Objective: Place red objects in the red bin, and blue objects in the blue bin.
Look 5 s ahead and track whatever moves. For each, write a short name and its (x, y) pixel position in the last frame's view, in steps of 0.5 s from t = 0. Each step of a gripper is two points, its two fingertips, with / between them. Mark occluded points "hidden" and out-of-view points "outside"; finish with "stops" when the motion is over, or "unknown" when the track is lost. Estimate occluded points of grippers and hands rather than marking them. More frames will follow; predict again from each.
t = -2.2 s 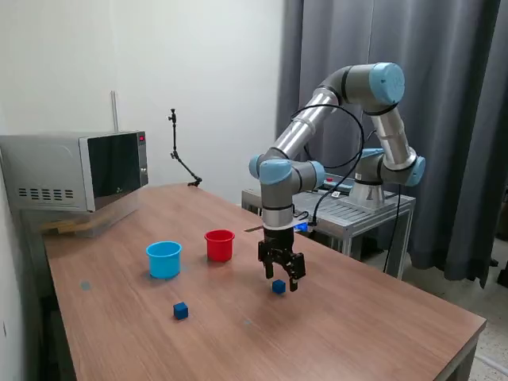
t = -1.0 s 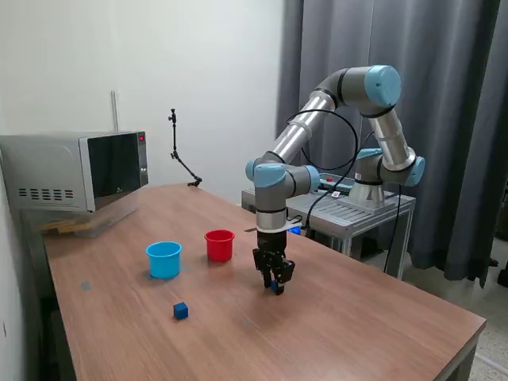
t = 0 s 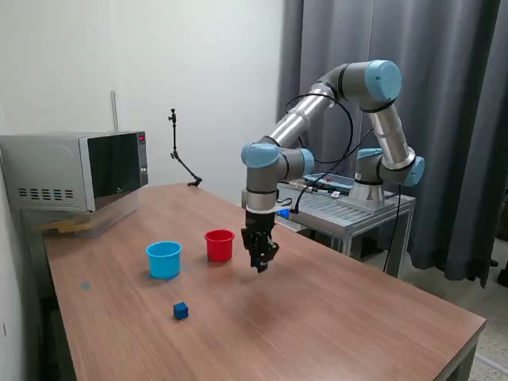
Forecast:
blue cube: (260, 264) (230, 227) (201, 205) (178, 205) (166, 214) (162, 227) (162, 237) (165, 243) hidden hidden hidden
gripper: (258, 269)/(258, 269) (228, 231)/(228, 231) (195, 208)/(195, 208) (171, 208)/(171, 208) (159, 216)/(159, 216) (157, 231)/(157, 231) (157, 241)/(157, 241) (161, 248)/(161, 248) (159, 238)/(164, 250) (160, 239)/(167, 251) (168, 242)/(179, 254)

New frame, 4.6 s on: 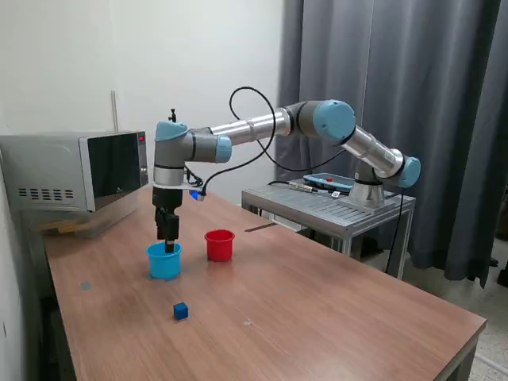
gripper: (161, 240)/(169, 252) (171, 241)/(183, 254) (181, 245)/(198, 257) (187, 263)/(206, 276) (186, 271)/(203, 285) (187, 280)/(204, 294) (184, 282)/(201, 297) (181, 285)/(198, 300) (180, 294)/(197, 309) (178, 299)/(194, 315) (178, 300)/(194, 316)

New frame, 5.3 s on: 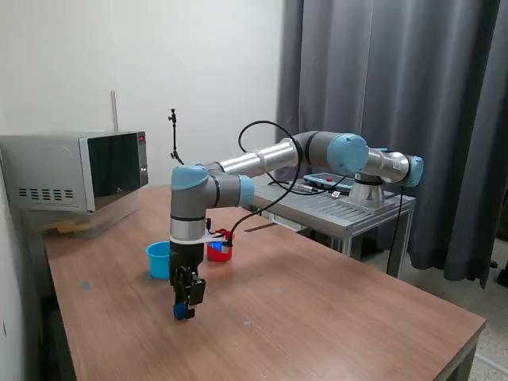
blue cube: (181, 310) (179, 309) (174, 291) (172, 260) (165, 238) (165, 234) (167, 235) (171, 241) hidden hidden hidden
gripper: (185, 313)/(185, 313) (182, 310)/(182, 310) (176, 294)/(176, 294) (175, 264)/(175, 264) (167, 238)/(167, 238) (166, 235)/(166, 235) (168, 235)/(168, 235) (173, 243)/(173, 243) (170, 238)/(174, 245) (168, 234)/(176, 246) (179, 218)/(191, 228)

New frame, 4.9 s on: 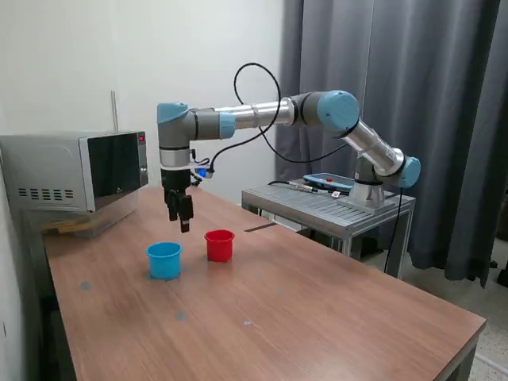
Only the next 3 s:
gripper: (174, 222)/(184, 232) (206, 201)/(227, 209) (230, 176)/(253, 181) (250, 148)/(273, 151) (272, 125)/(296, 128) (291, 109)/(314, 110) (307, 112)/(331, 113)

